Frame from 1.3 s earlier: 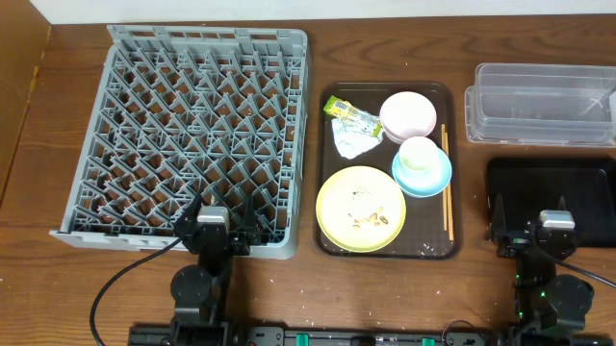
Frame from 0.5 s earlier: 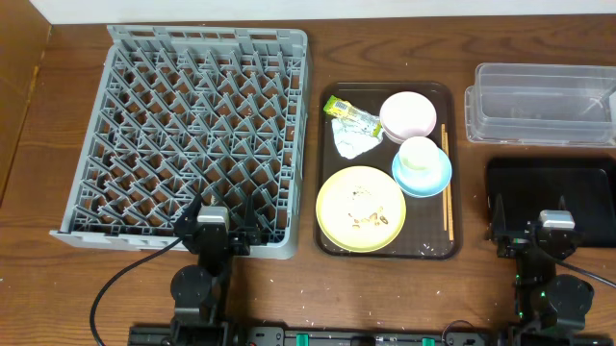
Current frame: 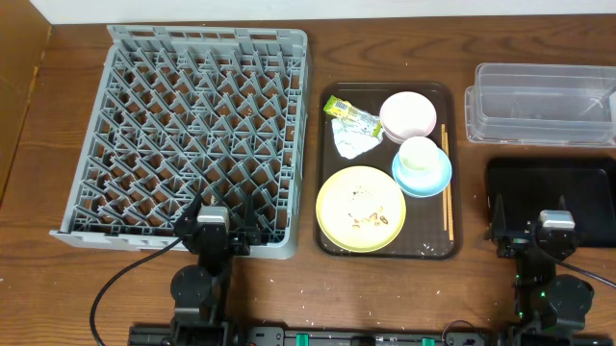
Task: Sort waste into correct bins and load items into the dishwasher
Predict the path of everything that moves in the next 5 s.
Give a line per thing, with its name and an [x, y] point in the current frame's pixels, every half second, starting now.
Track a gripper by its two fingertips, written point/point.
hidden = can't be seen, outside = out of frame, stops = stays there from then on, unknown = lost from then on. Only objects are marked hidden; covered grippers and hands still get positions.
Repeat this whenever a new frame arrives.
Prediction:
left gripper: [198, 195]/[250, 197] [217, 195]/[261, 201] [236, 194]/[271, 205] [255, 194]/[282, 209] [295, 170]/[305, 196] [334, 138]/[334, 172] [360, 108]/[360, 143] [293, 106]/[304, 142] [142, 119]/[173, 155] [118, 135]/[155, 168] [110, 140]/[149, 173]
right gripper: [499, 195]/[562, 197] [499, 195]/[562, 197] [499, 195]/[562, 197] [499, 195]/[562, 197] [499, 195]/[562, 197] [499, 195]/[562, 197] [499, 195]/[562, 197] [499, 195]/[562, 197] [503, 198]/[563, 195] [523, 212]/[568, 187] [473, 166]/[484, 137]

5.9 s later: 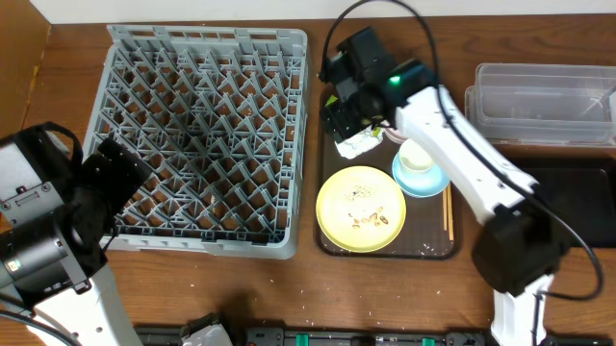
crumpled white napkin: [355, 137] [355, 137] [353, 136] [337, 88] hidden hidden [558, 110] stops
yellow-green snack wrapper: [352, 115] [352, 115] [352, 115] [349, 104] [352, 110] [352, 110] [352, 110] [352, 110] [352, 111] [396, 91] [492, 75]
right gripper: [335, 137]/[371, 123] [342, 150]/[368, 138] [346, 147]/[358, 142] [395, 88]/[402, 84] [511, 54]/[518, 50] [441, 77]/[456, 73] [371, 99]/[394, 96] [343, 119]/[368, 111] [345, 128]/[363, 118] [393, 98]/[400, 94] [485, 56]/[502, 69]

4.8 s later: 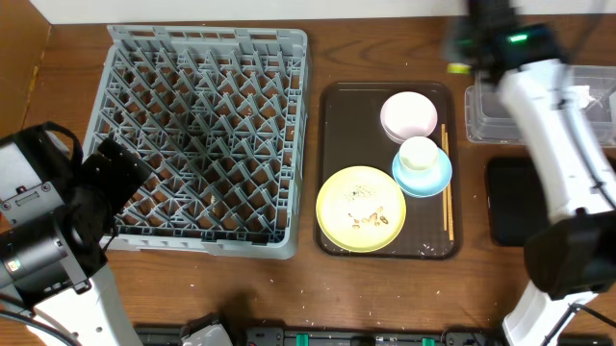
yellow-green snack wrapper: [464, 60] [535, 98] [555, 103] stops
right gripper: [456, 58]/[463, 55] [528, 53]/[562, 91] [457, 55]/[469, 57] [409, 86]/[423, 76] [376, 124]/[401, 113] [343, 161]/[379, 151] [340, 172]/[378, 160] [348, 176]/[383, 164] [374, 164]/[410, 155] [392, 154]/[430, 150] [396, 162]/[418, 160]

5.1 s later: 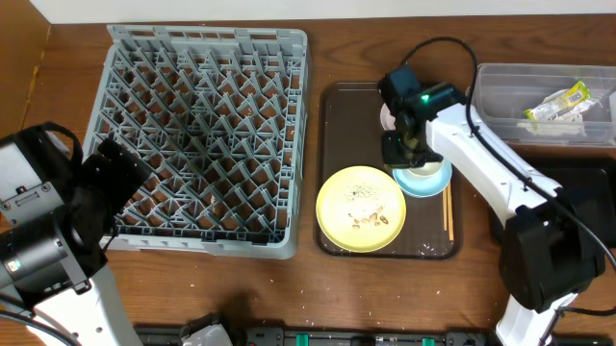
white cup: [422, 160] [308, 132] [195, 105] [178, 149] [182, 155] [200, 159] [213, 161] [212, 161] [212, 161] [212, 161] [216, 165]
right gripper: [397, 163]/[416, 161] [299, 137]/[314, 140] [202, 110]/[212, 119] [180, 148]/[190, 155] [186, 153]/[194, 159] [213, 148]/[226, 153] [229, 152]/[242, 150] [230, 165]/[235, 151] [231, 177]/[228, 151] [228, 188]/[224, 158] [225, 186]/[221, 156]

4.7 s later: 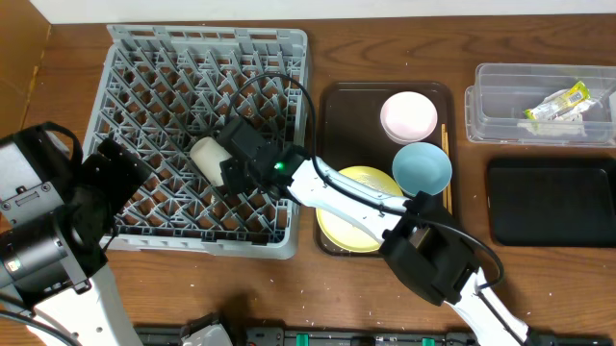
white cup: [213, 161] [218, 167] [220, 169] [221, 169] stops
light blue bowl: [422, 170] [422, 170] [422, 170] [422, 170] [422, 170] [422, 170] [422, 170] [422, 170] [425, 173] [421, 161] [306, 54]
right gripper: [225, 192]/[223, 161] [225, 181]/[220, 152] [211, 165]/[201, 136] [222, 171]/[212, 145] [235, 182]/[224, 154] [332, 131]/[355, 124] [395, 149]/[452, 150] [388, 163]/[430, 166] [395, 172]/[416, 173] [393, 157]/[406, 157] [292, 58]/[300, 65]

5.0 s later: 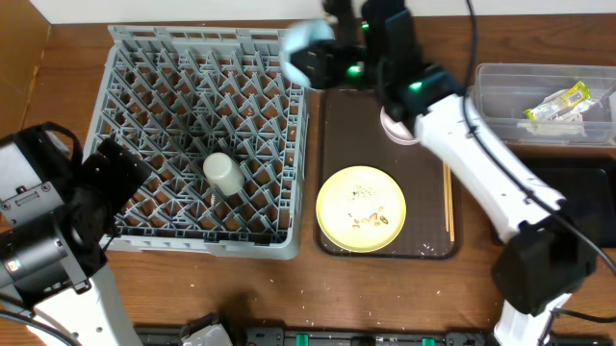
light blue bowl: [306, 54] [256, 81] [217, 104] [224, 114] [231, 125] stops
pink bowl: [408, 117] [408, 117] [408, 117] [408, 117] [408, 117] [408, 117] [408, 117] [357, 79] [293, 31] [255, 15] [254, 48]
right gripper: [292, 58]/[300, 65] [245, 81]/[252, 89] [211, 101]/[218, 109] [231, 105]/[242, 113] [250, 109]/[266, 117] [307, 106]/[328, 112] [364, 104]/[390, 107] [339, 72]/[360, 76] [294, 32]/[307, 39] [265, 18]/[275, 28] [262, 44]/[273, 56]

